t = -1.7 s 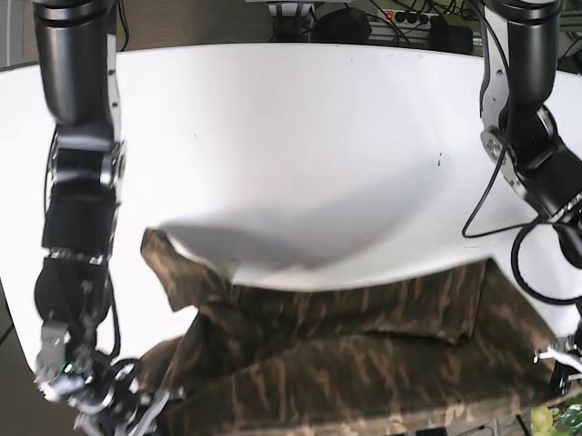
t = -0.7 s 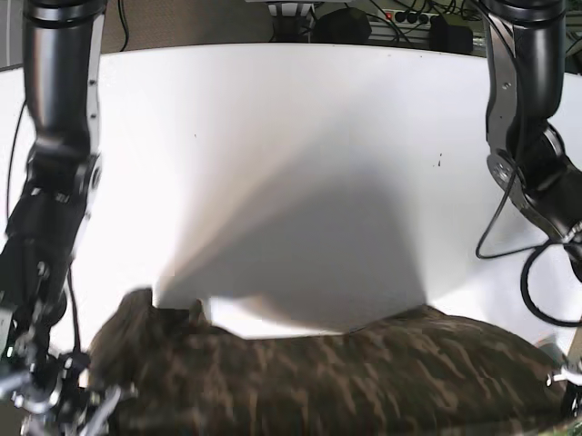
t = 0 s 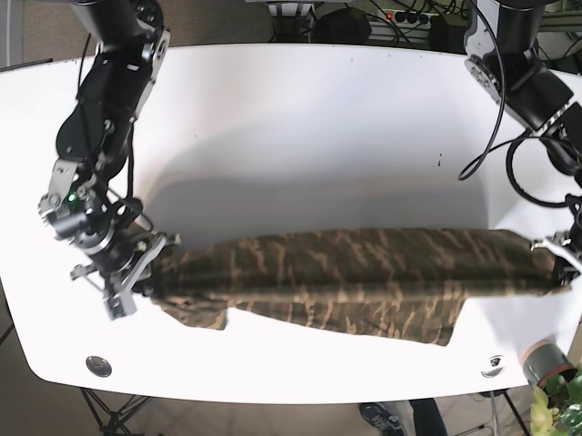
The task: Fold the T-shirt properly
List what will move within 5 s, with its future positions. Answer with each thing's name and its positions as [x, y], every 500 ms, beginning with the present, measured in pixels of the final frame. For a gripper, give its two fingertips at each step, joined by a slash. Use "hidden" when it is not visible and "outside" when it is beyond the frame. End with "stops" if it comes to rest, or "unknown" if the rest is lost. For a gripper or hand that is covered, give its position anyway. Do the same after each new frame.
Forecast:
camouflage T-shirt: [350, 277] [349, 251] [348, 224] [350, 205] [354, 188] [356, 177] stops
robot's left gripper: [558, 290]/[557, 290] [560, 230]/[559, 230] [568, 187]/[567, 187] [580, 159]/[580, 159] outside outside/[569, 145] outside/[566, 175] [580, 201]/[554, 200] [580, 197]/[555, 196] [580, 197]/[555, 195] [565, 207]/[539, 206]
robot's right gripper: [150, 293]/[147, 294] [188, 214]/[185, 215] [212, 148]/[209, 149] [222, 114]/[220, 115] [244, 88]/[239, 91] [245, 93]/[217, 107] [203, 155]/[173, 164] [180, 204]/[149, 209] [178, 209]/[150, 211] [208, 207]/[180, 211] [198, 205]/[196, 206]

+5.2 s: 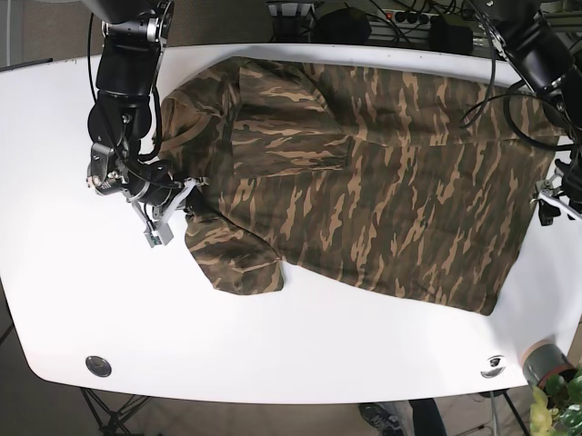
camouflage T-shirt: [360, 176] [360, 176] [360, 176] [360, 176] [352, 174] [343, 171] [336, 168] [332, 166] stops
robot's left gripper: [568, 225]/[544, 229] [542, 264]/[519, 269] [536, 254]/[515, 259] [541, 245]/[520, 250] [527, 235]/[505, 240] [511, 228]/[510, 228] [500, 184]/[499, 184] [508, 182]/[487, 179] [537, 209]/[515, 210] [530, 224]/[509, 228] [515, 229]/[496, 233]
robot's right gripper: [198, 205]/[196, 206] [199, 205]/[197, 205] [198, 205]/[196, 206] [199, 206]/[197, 207] [202, 208]/[200, 209] [201, 209]/[199, 209] [180, 217]/[178, 218] [183, 215]/[181, 215] [187, 214]/[185, 214] stops

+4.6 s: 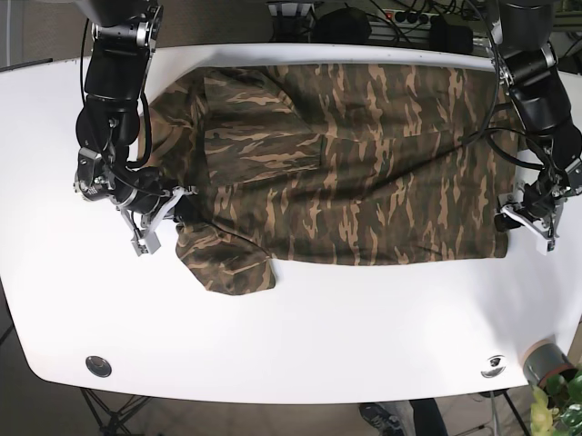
camouflage T-shirt: [331, 165] [331, 165] [331, 165] [331, 165] [335, 172] [341, 206] [338, 269] [305, 368] [261, 379] [241, 335] [244, 326]
robot's left gripper: [523, 227]/[503, 230] [514, 229]/[494, 233] [498, 225]/[478, 227] [487, 220]/[486, 221] [489, 235]/[488, 235] [501, 284]/[500, 284] [513, 338]/[512, 338] outside [578, 430]/[577, 430] [550, 338]/[549, 338] [497, 308]/[472, 303]
robot's right gripper: [189, 216]/[187, 216] [188, 216]/[186, 216] [189, 216]/[186, 216] [189, 216]/[186, 216] [192, 220]/[190, 221] [166, 271]/[163, 272] [140, 338]/[137, 338] outside [48, 434]/[45, 434] [81, 331]/[78, 332] [113, 273]/[110, 274]

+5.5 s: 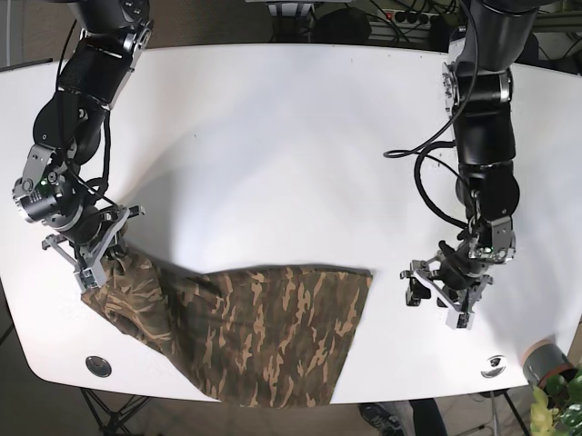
camouflage T-shirt: [240, 325] [240, 325] [240, 325] [240, 325] [250, 317] [270, 302] [303, 275] [314, 253] [316, 233] [313, 232] [310, 231]
robot's left gripper: [437, 310]/[410, 307] [384, 293]/[359, 293] [375, 284]/[349, 283] [366, 284]/[359, 284] [374, 289]/[373, 289] [444, 279]/[443, 279] [505, 242]/[504, 242] [534, 202]/[533, 202] [530, 157]/[529, 157] [537, 150]/[537, 150] [529, 202]/[528, 202]
robot's right gripper: [121, 252]/[118, 253] [126, 251]/[123, 252] [128, 251]/[125, 251] [128, 250]/[125, 251] [136, 244]/[134, 244] [138, 232]/[135, 233] [150, 210]/[147, 211] [160, 177]/[158, 177] [165, 160]/[162, 160] [163, 136]/[160, 137] [167, 156]/[164, 157]

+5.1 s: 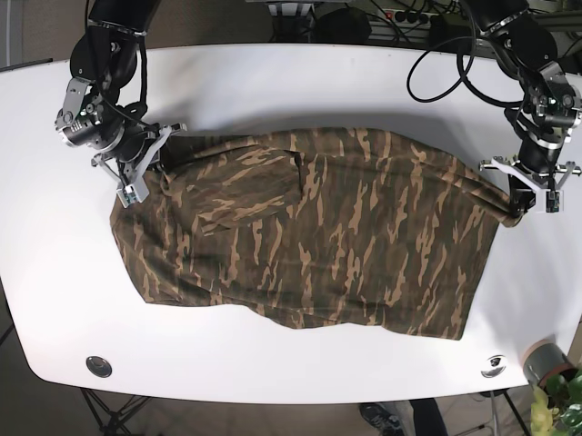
camouflage T-shirt: [309, 231] [313, 255] [298, 302] [299, 357] [308, 368] [314, 352] [309, 275] [309, 253] [304, 252] [307, 295] [318, 359]
robot's left gripper: [522, 215]/[521, 215] [520, 277]/[519, 277] [510, 365]/[509, 365] outside outside [568, 400]/[567, 401] [531, 289]/[530, 289] [525, 202]/[524, 202] [494, 253]/[493, 252] [486, 324]/[485, 324] outside
robot's right gripper: [168, 168]/[165, 169] [148, 234]/[145, 235] [121, 322]/[118, 323] outside outside [92, 375]/[89, 376] [113, 261]/[110, 262] [137, 191]/[134, 192] [131, 217]/[128, 218] [114, 294]/[111, 295] [88, 423]/[85, 424]

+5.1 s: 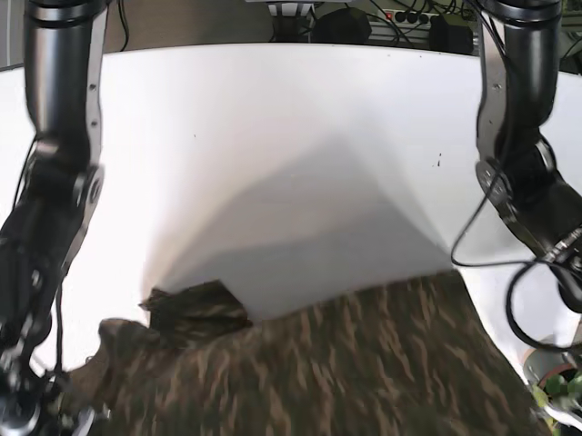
camouflage T-shirt: [320, 372] [314, 389] [296, 341] [298, 289] [306, 245] [315, 227] [314, 224] [314, 216] stops
robot's left gripper: outside outside [557, 377]/[556, 377] [529, 271]/[528, 270] [530, 177]/[529, 177] [540, 148]/[539, 147] [541, 170]/[540, 170] [542, 177]/[541, 177] [540, 171]/[539, 171] stops
robot's right gripper: outside outside [84, 361]/[81, 363] [110, 254]/[107, 255] [141, 168]/[139, 169] [151, 123]/[149, 124] [155, 105]/[152, 106] [166, 102]/[164, 102] [175, 96]/[146, 104] [189, 111]/[152, 127] [225, 90]/[195, 105]

